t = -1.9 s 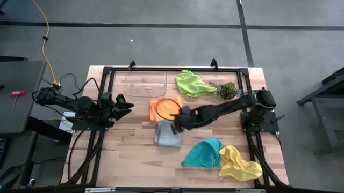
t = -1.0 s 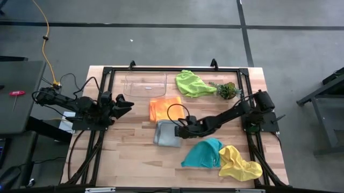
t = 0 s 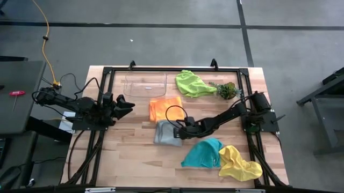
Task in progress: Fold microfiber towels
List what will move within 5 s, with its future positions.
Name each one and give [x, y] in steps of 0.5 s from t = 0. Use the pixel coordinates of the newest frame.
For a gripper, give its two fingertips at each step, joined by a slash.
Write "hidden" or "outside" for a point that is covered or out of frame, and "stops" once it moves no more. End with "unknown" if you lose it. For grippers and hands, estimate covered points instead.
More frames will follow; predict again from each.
gray folded towel: [168, 133] [173, 135] [164, 121] [154, 111] [157, 113] [166, 113] [169, 112] stops
robot's left gripper: [135, 105]/[133, 110] [135, 104]/[133, 108] [128, 100]/[125, 104] [128, 101]/[124, 106] [128, 101]/[124, 106] [128, 101]/[124, 106] [128, 101]/[124, 106] [129, 102]/[125, 107] [131, 98]/[129, 102] [146, 102]/[146, 108] [144, 100]/[143, 106]
robot's right gripper: [180, 134]/[180, 134] [181, 132]/[181, 132] [168, 118]/[168, 118] [152, 111]/[152, 111] [166, 111]/[166, 111] [178, 107]/[178, 107] [177, 107]/[177, 107] [186, 106]/[193, 102] [190, 121]/[194, 118] [186, 117]/[189, 111] [185, 117]/[187, 109]

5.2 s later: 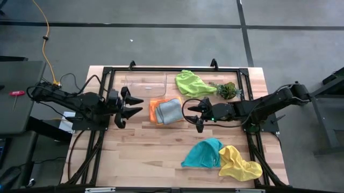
robot's right gripper: [185, 117]/[187, 110] [185, 117]/[187, 110] [201, 142]/[204, 135] [202, 166]/[208, 160] [200, 166]/[206, 160] [205, 160]/[210, 153] [201, 166]/[206, 159] [204, 165]/[209, 158] [203, 165]/[207, 157] [203, 165]/[207, 158] [206, 163]/[209, 156]

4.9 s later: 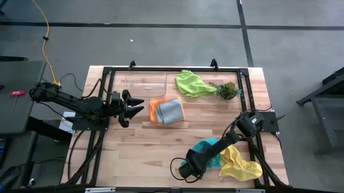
teal towel: [204, 154] [203, 153] [203, 152] [190, 146] [173, 139] [187, 147] [187, 147] [187, 147] [186, 147] [177, 148] [175, 147]
robot's left gripper: [144, 101]/[144, 107] [144, 101]/[144, 107] [144, 101]/[144, 106] [143, 98]/[143, 104] [145, 102]/[145, 108] [146, 104]/[146, 109] [164, 120]/[163, 126] [174, 132]/[173, 138] [169, 144]/[168, 149] [153, 154]/[153, 155] [150, 155]/[150, 155]
robot's right gripper: [205, 164]/[209, 157] [207, 157]/[209, 153] [206, 150]/[206, 150] [188, 129]/[188, 129] [182, 131]/[182, 131] [201, 135]/[201, 135] [198, 134]/[198, 134] [198, 135]/[198, 135] [198, 136]/[198, 136] [198, 134]/[198, 134] [197, 127]/[197, 127]

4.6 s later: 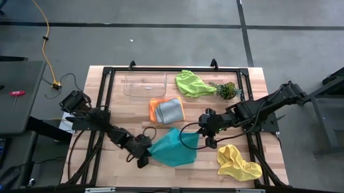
teal towel: [175, 148] [175, 147] [176, 145] [178, 145] [180, 145] stops
robot's left gripper: [150, 156]/[150, 156] [150, 153]/[150, 153] [153, 143]/[154, 149] [155, 139]/[155, 147] [155, 137]/[155, 145] [146, 145]/[144, 154] [148, 157]/[146, 166] [151, 158]/[151, 165] [153, 160]/[153, 161] [155, 160]/[155, 160] [156, 158]/[156, 158]
robot's right gripper: [198, 132]/[198, 132] [197, 128]/[197, 128] [202, 130]/[202, 130] [207, 127]/[207, 127] [205, 126]/[205, 126] [204, 123]/[208, 117] [205, 121]/[210, 115] [204, 123]/[210, 117] [206, 130]/[210, 123] [206, 160]/[208, 154] [202, 165]/[200, 156]

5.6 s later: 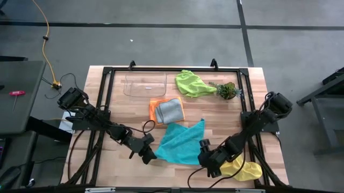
teal towel: [182, 144] [182, 144] [182, 144] [182, 146] [176, 151] [174, 139] [170, 138] [167, 146] [169, 154] stops
robot's left gripper: [156, 158]/[156, 158] [156, 158]/[156, 158] [156, 158]/[156, 158] [154, 162]/[154, 162] [150, 154]/[150, 154] [147, 134]/[147, 134] [144, 133]/[144, 133] [140, 162]/[140, 162] [139, 176]/[139, 176] [146, 168]/[146, 168] [147, 158]/[147, 158]
robot's right gripper: [202, 166]/[199, 158] [202, 167]/[199, 159] [200, 167]/[198, 161] [200, 168]/[200, 168] [197, 160]/[197, 160] [196, 135]/[196, 135] [194, 141]/[194, 141] [194, 164]/[194, 164] [203, 181]/[203, 181] [197, 171]/[197, 171] [192, 154]/[192, 154]

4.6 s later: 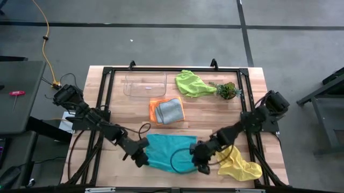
teal towel: [170, 153] [170, 152] [170, 150] [170, 148] stops
robot's left gripper: [148, 165]/[148, 165] [147, 157]/[147, 157] [149, 151]/[149, 151] [149, 146]/[149, 146] [147, 141]/[147, 141] [146, 141]/[147, 141] [139, 133]/[143, 136] [146, 136]/[146, 141] [142, 139]/[140, 144] [136, 131]/[134, 137] [136, 123]/[135, 129]
robot's right gripper: [195, 166]/[195, 166] [192, 152]/[192, 152] [193, 146]/[193, 146] [195, 142]/[195, 142] [196, 138]/[196, 138] [194, 139]/[197, 138] [199, 131]/[205, 127] [196, 141]/[202, 139] [194, 147]/[200, 147] [191, 147]/[198, 147] [189, 146]/[195, 146]

